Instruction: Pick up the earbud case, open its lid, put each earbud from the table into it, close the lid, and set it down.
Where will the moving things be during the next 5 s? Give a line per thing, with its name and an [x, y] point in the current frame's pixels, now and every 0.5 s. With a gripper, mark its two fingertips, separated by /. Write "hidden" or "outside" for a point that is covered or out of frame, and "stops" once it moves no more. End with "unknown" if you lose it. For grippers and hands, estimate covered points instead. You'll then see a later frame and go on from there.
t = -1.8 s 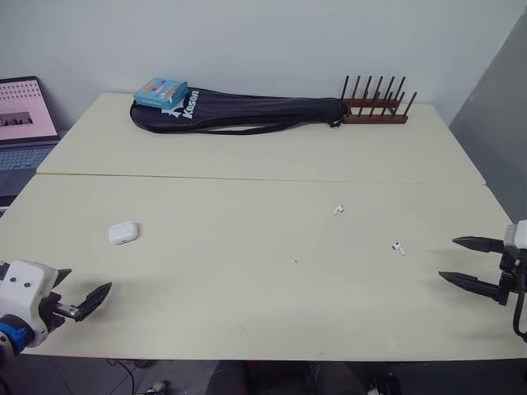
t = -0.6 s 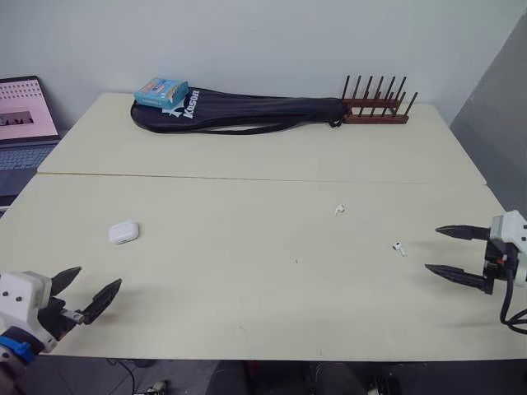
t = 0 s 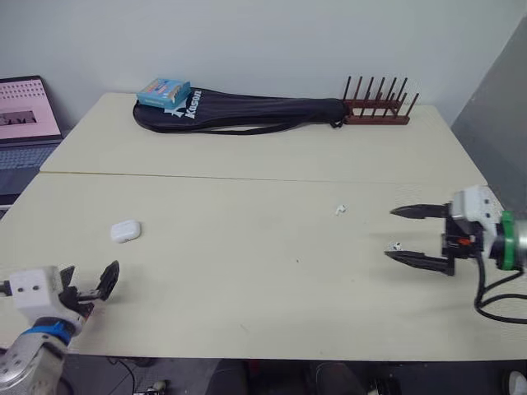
white earbud case: [124, 232] [129, 229] [130, 228] [126, 224] [122, 220] [120, 220] [119, 220] [119, 220] [143, 231] [222, 250] [296, 263]
left gripper: [74, 266]/[117, 261] [96, 247]/[136, 243] [109, 233]/[146, 230] [111, 229]/[141, 229] [112, 232]/[137, 232] [104, 235]/[139, 234] [102, 230]/[138, 228] [106, 218]/[142, 218] [133, 223]/[163, 230] [219, 236]/[238, 258] [301, 245]/[310, 280]
right gripper: [390, 211]/[384, 253] [358, 204]/[357, 249] [339, 199]/[340, 247] [337, 201]/[339, 247] [336, 200]/[338, 247] [335, 197]/[335, 244] [324, 195]/[323, 241] [318, 195]/[317, 240] [327, 201]/[326, 247] [327, 232]/[321, 270] [316, 262]/[307, 288]

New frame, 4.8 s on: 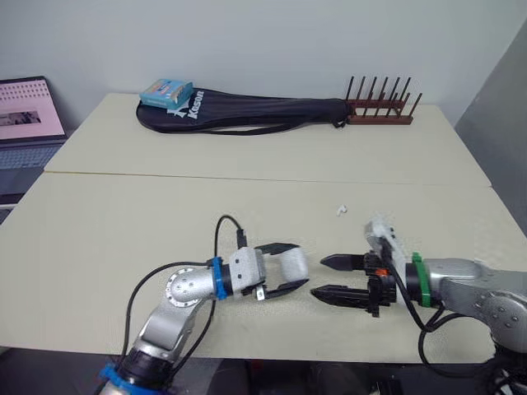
white earbud case: [294, 264] [298, 262] [302, 260] [309, 261] [315, 263] [315, 264] [315, 264] [310, 276] [301, 268] [305, 268] [304, 264]
left gripper: [299, 246]/[310, 280] [304, 244]/[311, 280] [309, 242]/[313, 280] [300, 241]/[306, 279] [289, 240]/[297, 279] [306, 243]/[310, 282] [310, 256]/[315, 273] [303, 267]/[309, 285] [295, 264]/[304, 278] stops
right gripper: [320, 262]/[310, 291] [310, 261]/[303, 282] [300, 261]/[295, 273] [306, 258]/[302, 273] [315, 255]/[311, 274] [316, 256]/[314, 276] [316, 256]/[314, 275] [319, 247]/[321, 282] [317, 236]/[321, 278] [309, 230]/[310, 271] [316, 227]/[316, 267]

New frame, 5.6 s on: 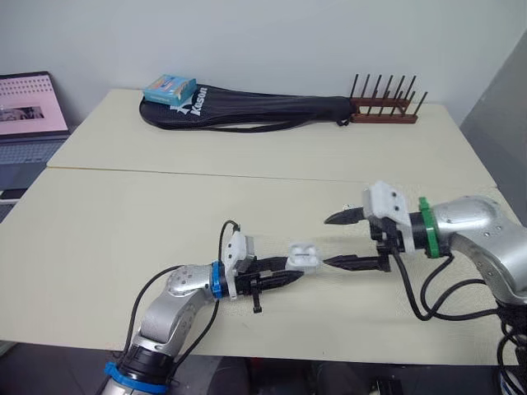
white earbud case: [303, 259] [267, 237] [238, 219] [234, 220] [234, 221] [239, 221] [239, 221] [239, 224] [244, 232] [247, 237] [248, 238]
white earbud: [341, 210] [341, 210] [341, 210] [341, 210] [341, 210] [341, 210] [341, 210] [331, 228] [371, 273] [409, 302] [414, 305]
left gripper: [295, 259]/[305, 272] [260, 239]/[272, 248] [232, 223]/[245, 229] [229, 224]/[242, 229] [229, 225]/[241, 230] [233, 225]/[246, 230] [233, 225]/[246, 230] [234, 228]/[247, 234] [238, 237]/[250, 243] [240, 241]/[253, 249] [241, 242]/[255, 250]
right gripper: [324, 222]/[323, 262] [404, 246]/[391, 280] [470, 266]/[449, 295] [451, 251]/[427, 281] [385, 214]/[363, 240] [339, 198]/[328, 207] [341, 202]/[329, 204] [327, 221]/[322, 229] [363, 268]/[365, 280] [397, 299]/[403, 312] [402, 290]/[412, 312]

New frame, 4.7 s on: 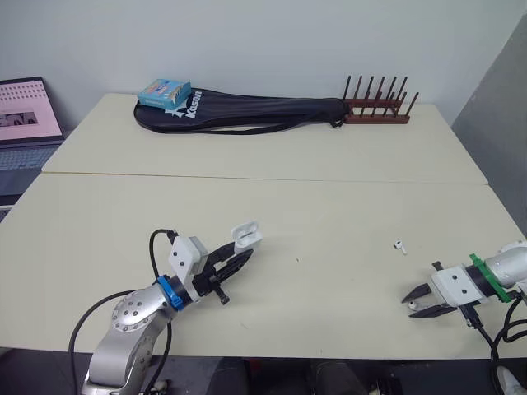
white earbud case: [247, 237] [249, 239] [254, 239] [254, 239] [257, 238] [273, 221] [282, 208] [282, 205] [283, 204] [282, 202] [277, 202]
white earbud: [414, 305] [414, 305] [414, 305] [413, 303] [402, 289] [334, 231] [289, 198] [284, 200] [281, 204] [278, 205] [274, 205]
left gripper: [240, 241]/[254, 249] [242, 243]/[255, 251] [246, 244]/[259, 251] [246, 244]/[259, 251] [249, 242]/[263, 250] [266, 225]/[280, 233] [276, 212]/[291, 220] [277, 210]/[291, 217] [277, 208]/[291, 215] [275, 207]/[290, 213] [270, 207]/[286, 213]
right gripper: [401, 302]/[408, 316] [403, 281]/[415, 309] [414, 288]/[417, 314] [411, 294]/[413, 310] [400, 283]/[401, 295] [334, 225]/[331, 237] [289, 193]/[283, 203] [288, 193]/[276, 206] [291, 192]/[271, 213] [327, 190]/[303, 218] [423, 235]/[396, 263]

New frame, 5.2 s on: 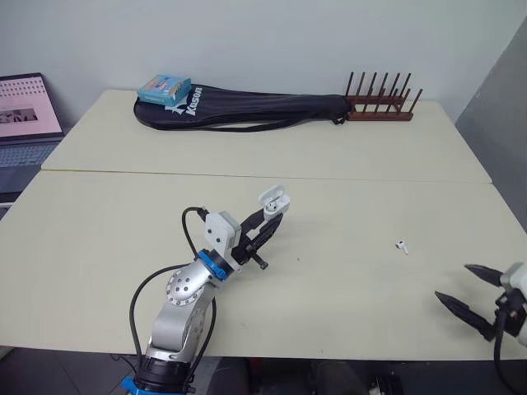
white earbud case: [275, 202] [273, 204] [274, 206] [276, 207] [276, 210] [276, 217] [276, 218] [278, 218] [280, 216] [280, 216] [282, 212]
white earbud: [272, 206] [270, 207] [271, 210] [272, 211] [272, 214] [273, 221] [273, 221] [275, 222] [277, 221] [277, 220] [279, 216]
white earbud: [400, 248] [400, 248] [402, 248] [399, 252] [398, 269] [421, 295] [427, 300] [429, 301] [429, 301] [420, 291] [374, 240]
left gripper: [268, 207]/[283, 214] [267, 209]/[282, 216] [269, 210]/[283, 217] [270, 212]/[284, 218] [269, 215]/[284, 222] [270, 222]/[284, 229] [271, 222]/[285, 229] [272, 223]/[286, 229] [274, 221]/[288, 228] [274, 221]/[288, 227] [276, 216]/[290, 223]
right gripper: [464, 266]/[435, 291] [456, 261]/[427, 285] [418, 239]/[393, 254] [398, 245]/[384, 254] [394, 265]/[391, 273] [410, 291]/[415, 302] [415, 290]/[422, 307] [416, 280]/[427, 309] [420, 288]/[423, 309] [415, 285]/[417, 296] [372, 233]/[371, 245]

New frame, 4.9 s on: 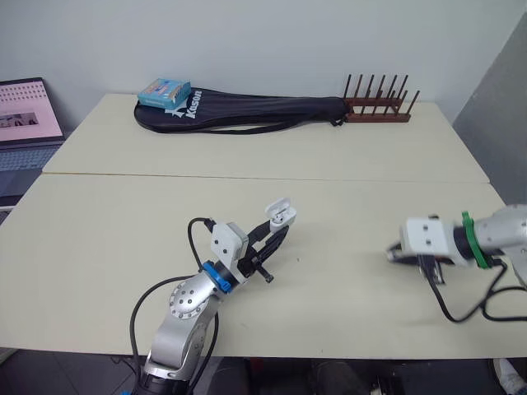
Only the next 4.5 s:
white earbud case: [281, 215] [287, 202] [287, 202] [287, 203] [287, 204] [321, 236] [336, 257] [333, 264] [323, 256] [307, 242]
white earbud: [278, 218] [283, 206] [284, 206] [283, 207] [282, 207] [315, 236] [329, 256] hidden hidden hidden
white earbud: [391, 255] [305, 180] [294, 194] [293, 198] [292, 202] [329, 235] [345, 258] hidden hidden hidden
left gripper: [275, 219]/[289, 225] [280, 207]/[295, 213] [281, 207]/[296, 214] [280, 208]/[295, 215] [279, 209]/[294, 216] [313, 239]/[325, 250] [326, 257]/[338, 274] [324, 259]/[335, 276] [319, 258]/[325, 263] [303, 252]/[316, 260]
right gripper: [389, 249]/[390, 260] [303, 173]/[297, 184] [293, 187]/[287, 197] [296, 188]/[287, 204] [299, 188]/[287, 211] [368, 193]/[359, 214] [346, 239]/[347, 244] [338, 244]/[336, 249] [348, 226]/[347, 230] [353, 241]/[352, 244]

